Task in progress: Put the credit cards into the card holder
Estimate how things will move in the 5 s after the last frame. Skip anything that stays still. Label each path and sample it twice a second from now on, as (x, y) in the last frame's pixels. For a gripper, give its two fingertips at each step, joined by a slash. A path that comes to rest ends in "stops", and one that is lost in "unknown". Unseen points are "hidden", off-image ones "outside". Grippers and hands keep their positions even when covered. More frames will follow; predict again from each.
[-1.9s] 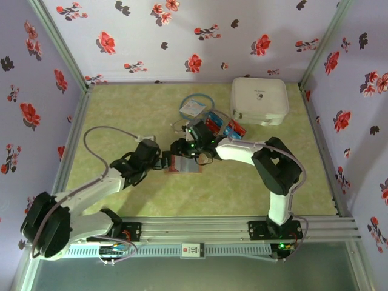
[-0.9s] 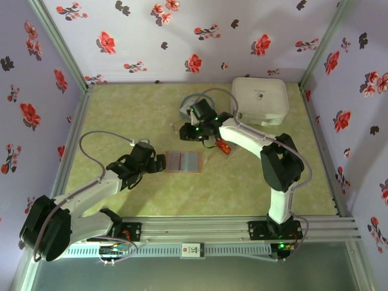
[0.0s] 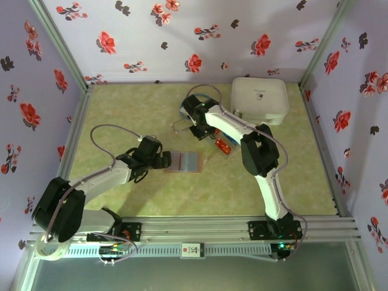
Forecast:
blue credit card: hidden hidden hidden hidden hidden hidden (192, 147) (190, 149) (190, 151) (188, 153) (187, 154)
robot's right gripper: (202, 136)/(207, 133) (203, 133)/(206, 131) (204, 135)/(205, 134) (204, 133)/(205, 133) (204, 131)/(204, 131) (200, 123)/(200, 123) (195, 148)/(195, 148) (193, 150)/(194, 150) (193, 153)/(193, 153) stops

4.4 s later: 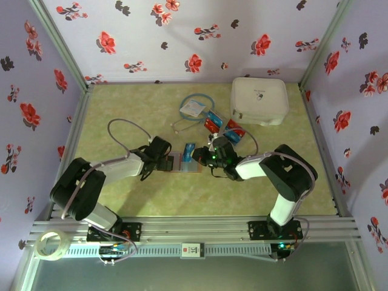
blue credit card: (189, 153) (187, 154) (186, 156) (185, 157) (185, 160) (185, 161) (184, 162) (181, 162) (179, 162) stops
robot's left gripper: (147, 159)/(168, 161) (147, 160)/(168, 161) (147, 160)/(168, 162) (147, 160)/(168, 162) (147, 160)/(168, 162) (147, 160)/(168, 162) (147, 160)/(168, 162) (147, 160)/(168, 161) (145, 160)/(166, 161) (139, 157)/(160, 158) (138, 160)/(159, 161)
robot's right gripper: (192, 154)/(192, 154) (191, 155)/(192, 155) (190, 157)/(190, 157) (188, 159)/(188, 159) (189, 161)/(189, 161) (189, 163)/(189, 163) (188, 165)/(189, 165) (185, 164)/(186, 164) (182, 162)/(186, 164) (186, 159)/(190, 160) (188, 157)/(188, 157)

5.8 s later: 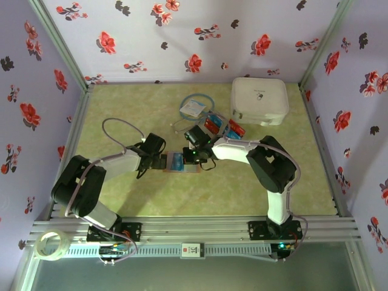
robot's left gripper: (140, 160)/(160, 161) (140, 160)/(161, 161) (140, 160)/(161, 160) (138, 156)/(159, 156) (147, 153)/(168, 154) (158, 157)/(178, 158) (160, 158)/(181, 160) (162, 159)/(182, 161) (162, 162)/(182, 164) stops
robot's right gripper: (185, 161)/(186, 161) (181, 160)/(182, 160) (178, 159)/(178, 159) (185, 150)/(187, 150) (196, 152)/(196, 152) (195, 154)/(195, 154) (192, 158)/(193, 158) (191, 158)/(191, 158) (191, 158)/(191, 158) (190, 152)/(195, 153) (191, 156)/(196, 156)

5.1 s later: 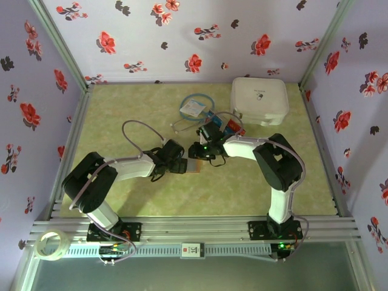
robot's left gripper: (162, 162)/(182, 164) (162, 162)/(182, 164) (157, 154)/(178, 156) (144, 149)/(166, 149) (143, 152)/(164, 151) (144, 156)/(165, 156) (146, 160)/(167, 160) (147, 160)/(168, 161) (147, 161)/(168, 162) (147, 160)/(168, 161) (155, 158)/(175, 159)
robot's right gripper: (190, 155)/(196, 156) (188, 155)/(193, 156) (184, 152)/(190, 154) (167, 154)/(174, 155) (167, 156)/(173, 157) (181, 139)/(187, 141) (218, 143)/(224, 141) (222, 145)/(227, 143) (223, 145)/(225, 144) (221, 141)/(221, 141) (220, 138)/(220, 138)

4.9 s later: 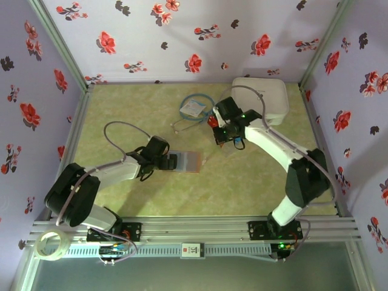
red credit card: (219, 140) (217, 142) (213, 142) (208, 143) (199, 147) (195, 150) (191, 154) (189, 156) (188, 156) (187, 158) (187, 160)
robot's left gripper: (152, 158)/(172, 159) (161, 159)/(180, 160) (167, 160)/(187, 162) (164, 157)/(184, 159) (159, 158)/(179, 162) (154, 162)/(175, 166) stops
robot's right gripper: (220, 136)/(220, 136) (220, 141)/(220, 141) (219, 142)/(219, 142) (213, 143)/(213, 143) (203, 147)/(203, 147) (198, 150)/(198, 150) (195, 155)/(195, 155) (192, 158)/(192, 158) (191, 157)/(192, 157) (190, 158)/(190, 158) (191, 161)/(192, 161)

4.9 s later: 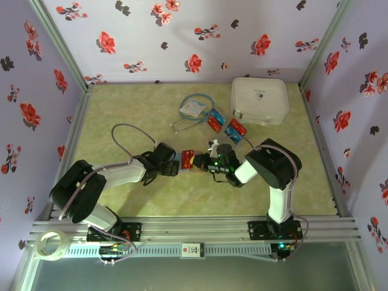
red credit card: (187, 159) (188, 160) (187, 161) (186, 161) (185, 161) (186, 161) (187, 161) (187, 161) (185, 162) (181, 162) (177, 163)
robot's left gripper: (153, 163)/(173, 165) (153, 163)/(173, 165) (153, 163)/(173, 165) (153, 163)/(173, 165) (153, 163)/(173, 165) (148, 161)/(169, 161) (142, 162)/(163, 160) stops
robot's right gripper: (191, 160)/(191, 160) (192, 161)/(192, 161) (191, 162)/(191, 162) (189, 162)/(189, 162) (186, 160)/(189, 162) (185, 158)/(192, 161) (192, 154)/(195, 154) (196, 159)/(196, 159) (192, 159)/(193, 159) (188, 160)/(189, 160) (183, 160)/(184, 160)

